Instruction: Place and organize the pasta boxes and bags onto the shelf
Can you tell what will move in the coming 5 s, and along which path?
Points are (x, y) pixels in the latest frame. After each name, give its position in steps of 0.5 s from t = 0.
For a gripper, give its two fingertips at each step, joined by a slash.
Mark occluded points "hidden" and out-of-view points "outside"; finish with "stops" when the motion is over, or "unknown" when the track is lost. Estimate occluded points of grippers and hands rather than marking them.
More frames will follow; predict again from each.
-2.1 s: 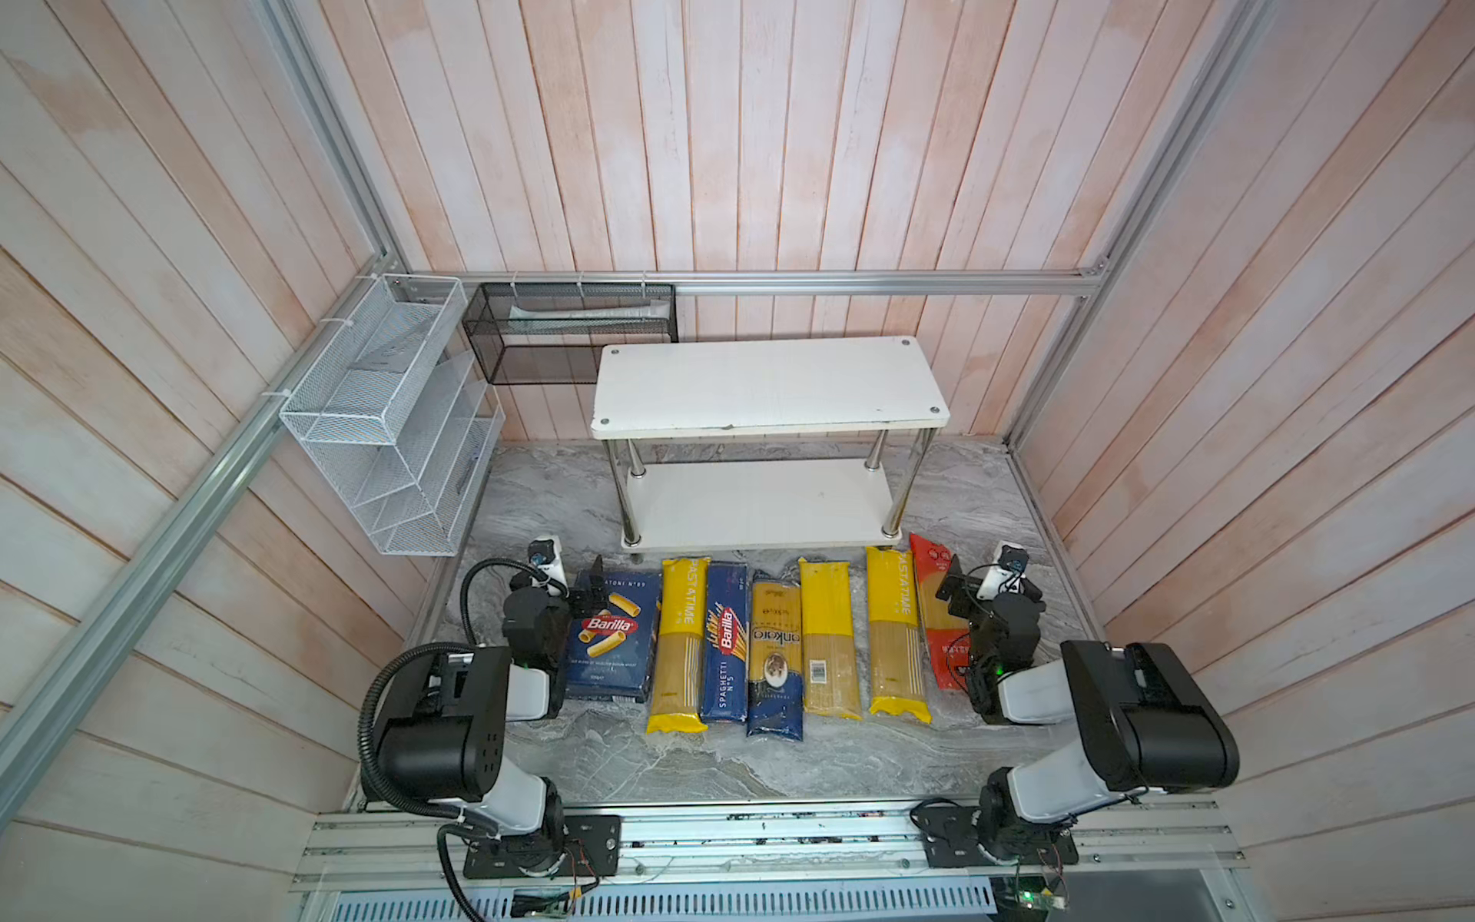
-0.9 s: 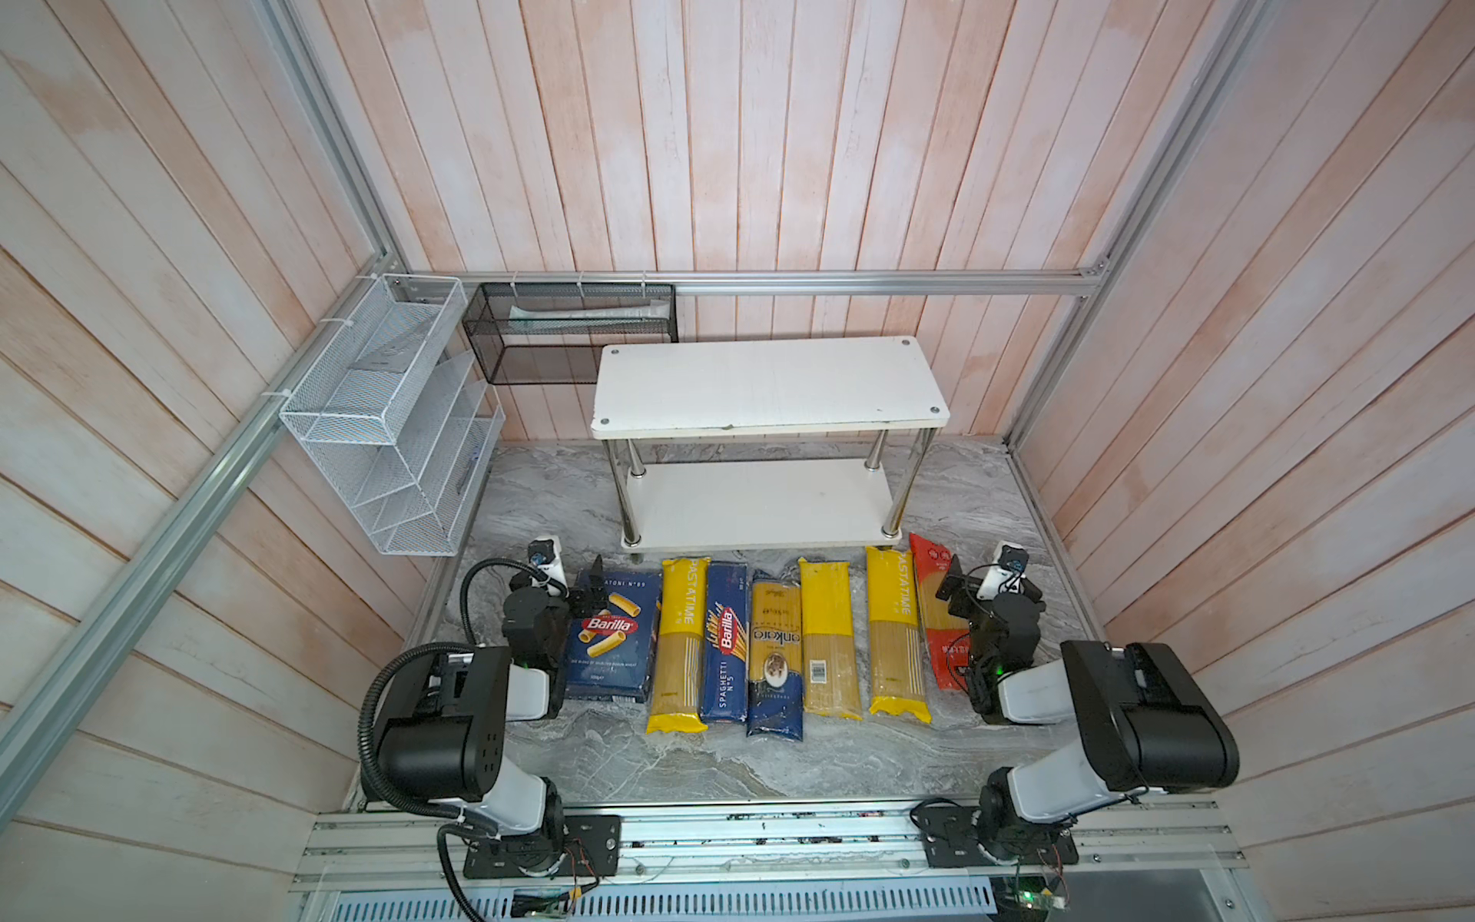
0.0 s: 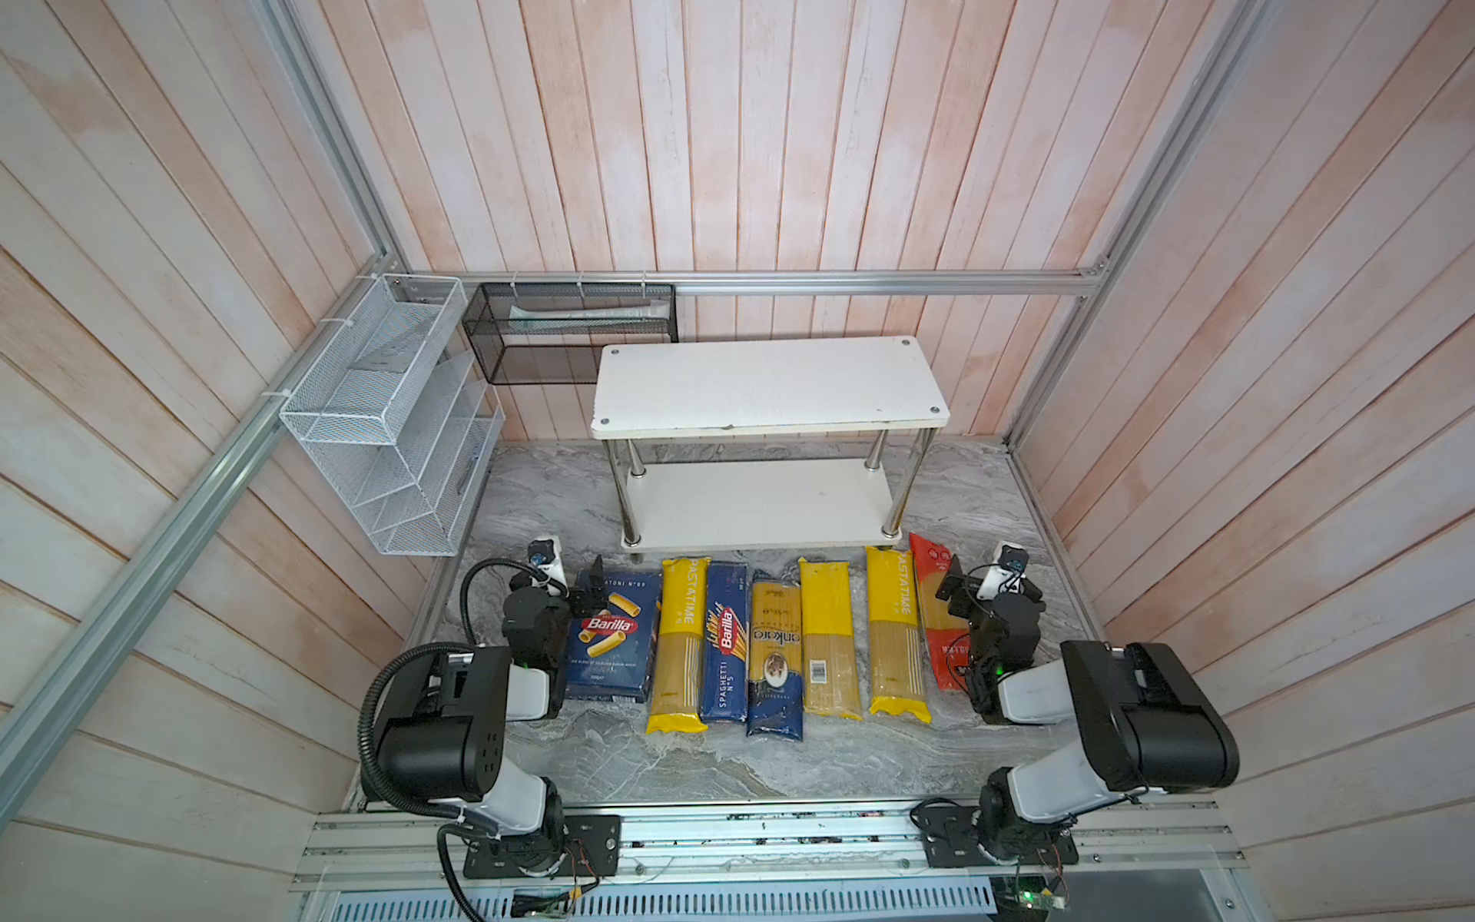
robot's left gripper: (544, 560)/(599, 558) (541, 542)/(598, 541) (579, 537)/(632, 543) (607, 556)/(657, 570) stops
robot's right gripper: (955, 558)/(1013, 572) (959, 556)/(1015, 569) (952, 479)/(1009, 489) (882, 583)/(934, 586) (876, 604)/(927, 609) (870, 616)/(920, 624) (862, 624)/(912, 629) (866, 625)/(917, 628) (866, 628)/(914, 632) (870, 630)/(910, 634) (881, 639)/(907, 643)

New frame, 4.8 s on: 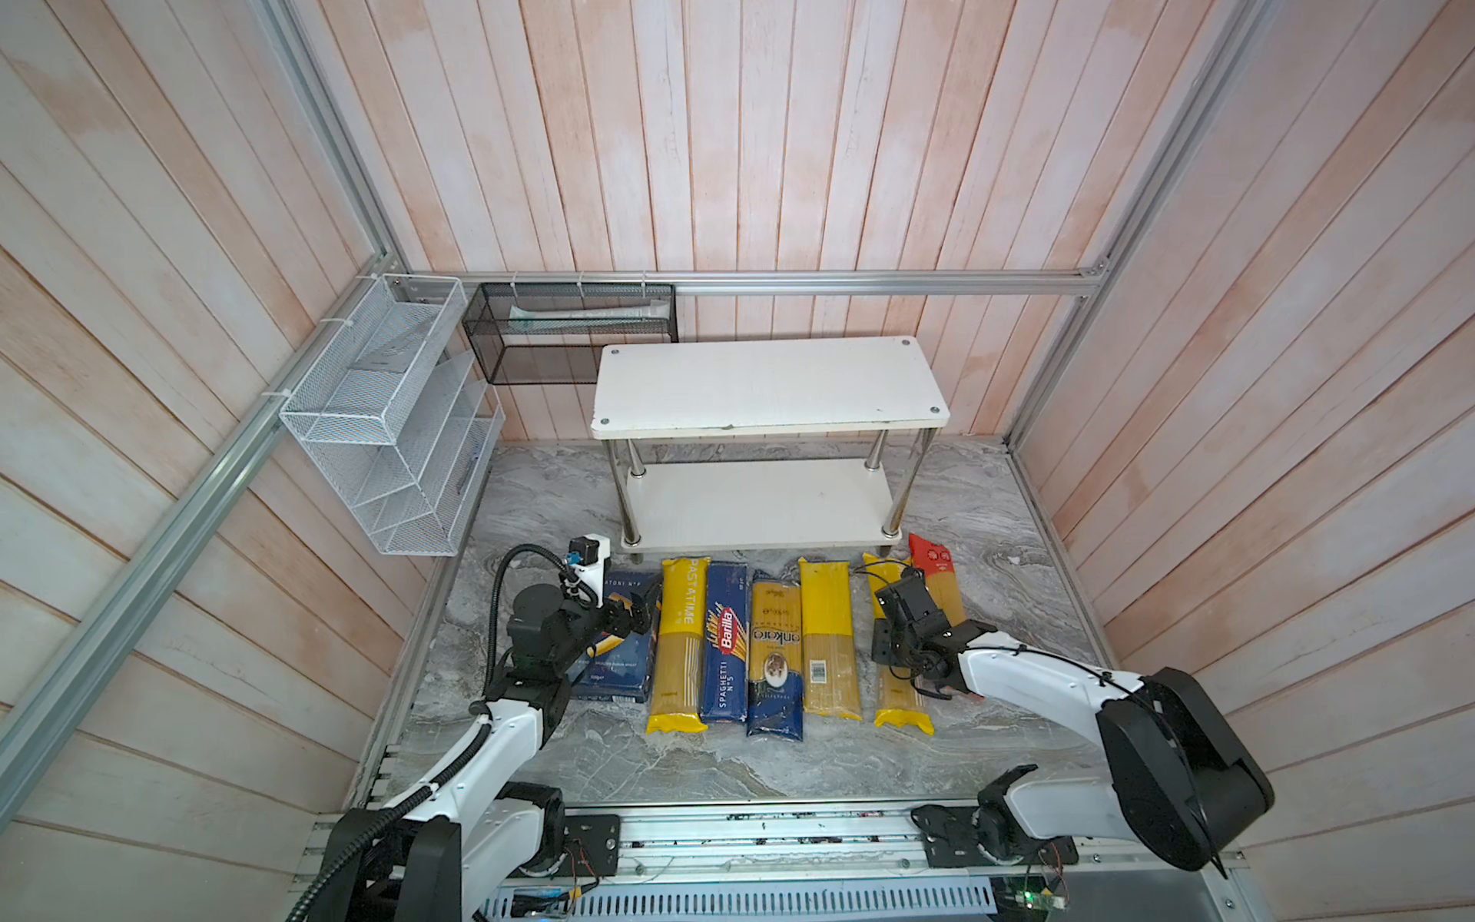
yellow spaghetti bag: (897, 643) (893, 644) (886, 645) (881, 641) (867, 623) (849, 609) (834, 590) (830, 562) (825, 526) (843, 476) (889, 424)
robot's right gripper: (879, 638)/(911, 642) (879, 639)/(900, 641) (877, 643)/(890, 644) (872, 635)/(883, 635) (871, 614)/(882, 613) (847, 603)/(857, 600) (827, 593)/(836, 587) (823, 563)/(832, 557) (815, 536)/(825, 529) (830, 482)/(841, 477) (879, 424)/(890, 421)

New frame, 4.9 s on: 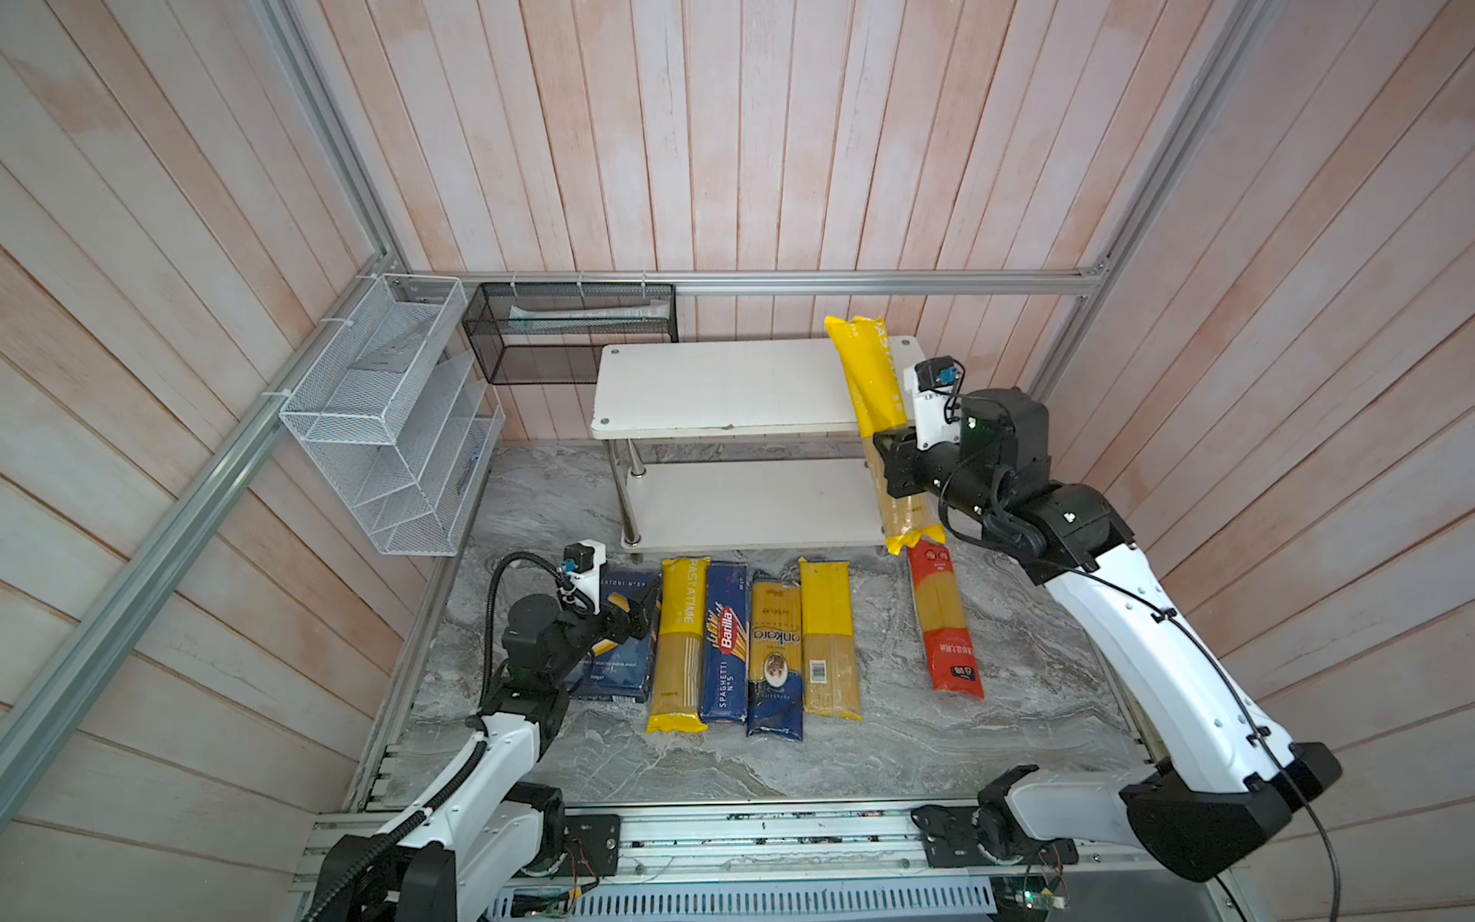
yellow spaghetti bag: (887, 433) (897, 385) (898, 360) (895, 349) (894, 344) (895, 341) (888, 354) stops
robot's right gripper: (874, 437)/(886, 434) (888, 388)/(899, 387) (888, 353)/(900, 351) (881, 357)/(892, 355) (881, 342)/(892, 341) (883, 341)/(894, 340) (872, 339)/(894, 339) (859, 339)/(885, 337) (846, 368)/(872, 361) (856, 452)/(883, 442) (882, 448)/(909, 444)

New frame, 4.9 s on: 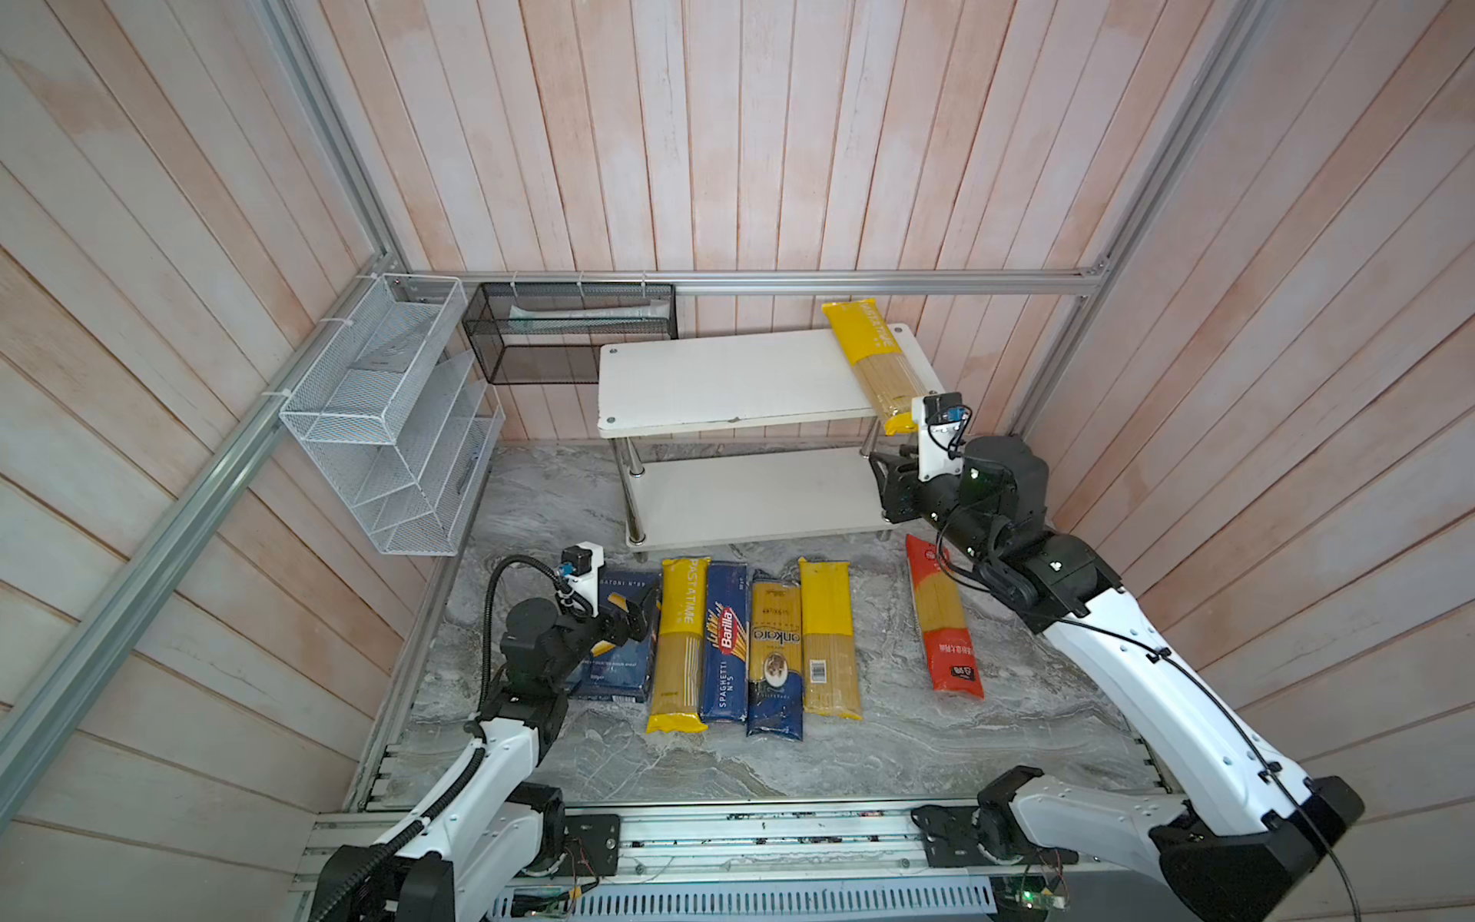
robot's right gripper: (871, 456)/(898, 450) (881, 438)/(906, 436) (862, 438)/(888, 435) (844, 432)/(870, 429) (862, 448)/(889, 444) (867, 515)/(897, 513) (889, 582)/(923, 585) (927, 587)/(965, 600) (927, 597)/(966, 611) (921, 611)/(961, 622) (930, 602)/(970, 615)

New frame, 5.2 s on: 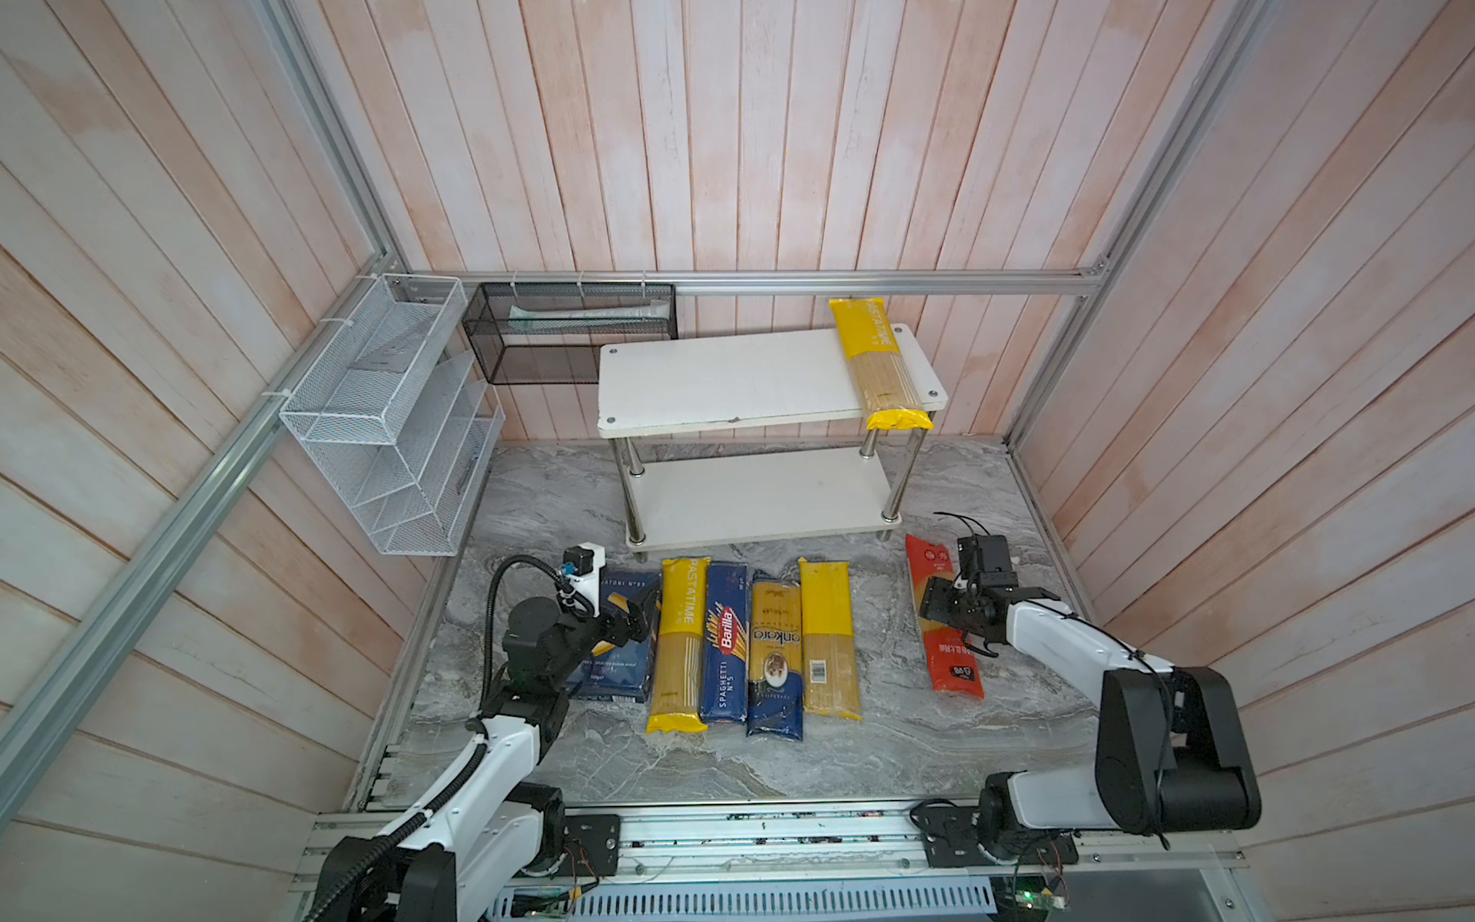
red spaghetti bag: (943, 615) (943, 615) (938, 617) (921, 623) (909, 627) stops
robot's right gripper: (927, 601)/(967, 614) (928, 594)/(967, 608) (917, 591)/(954, 605) (905, 606)/(939, 620) (897, 623)/(931, 638) (902, 625)/(944, 641) (898, 619)/(951, 635) (892, 619)/(944, 633) (884, 619)/(937, 632) (880, 615)/(932, 626) (888, 616)/(926, 624)

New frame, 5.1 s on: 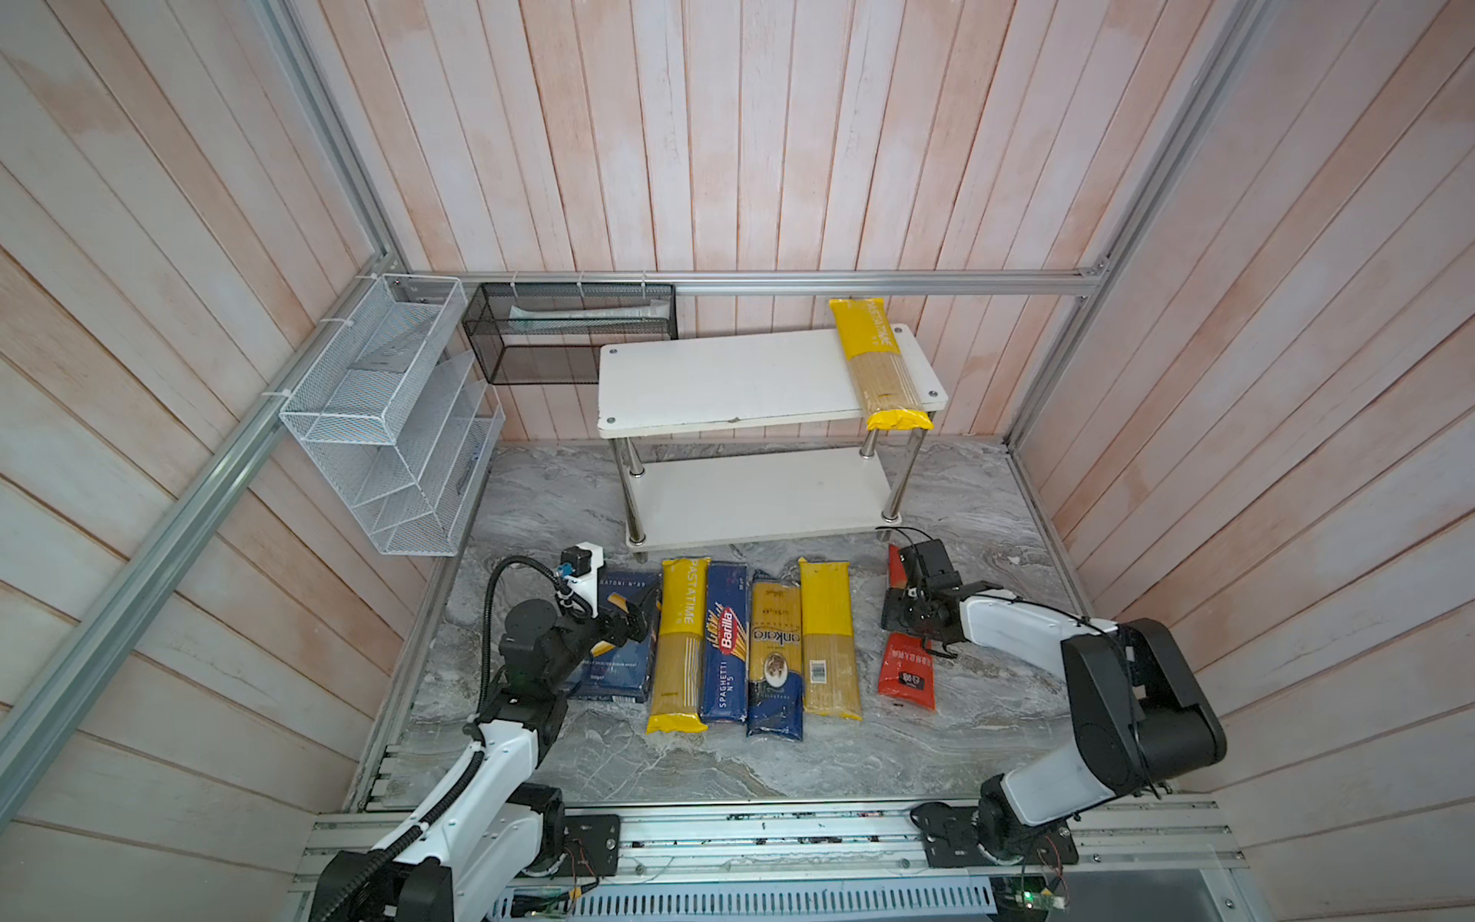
red spaghetti bag: (908, 625) (910, 629) (913, 634) (922, 635) (927, 627) (927, 614) (931, 597) (953, 575) (977, 534) (982, 487) (977, 442)
robot's right gripper: (888, 615)/(925, 622) (899, 616)/(916, 620) (904, 623)/(918, 626) (918, 621)/(930, 625) (916, 617)/(929, 621) (919, 602)/(931, 605) (915, 588)/(927, 590) (947, 564)/(959, 567) (971, 508)/(985, 511) (975, 482)/(989, 484) (971, 436)/(985, 437)

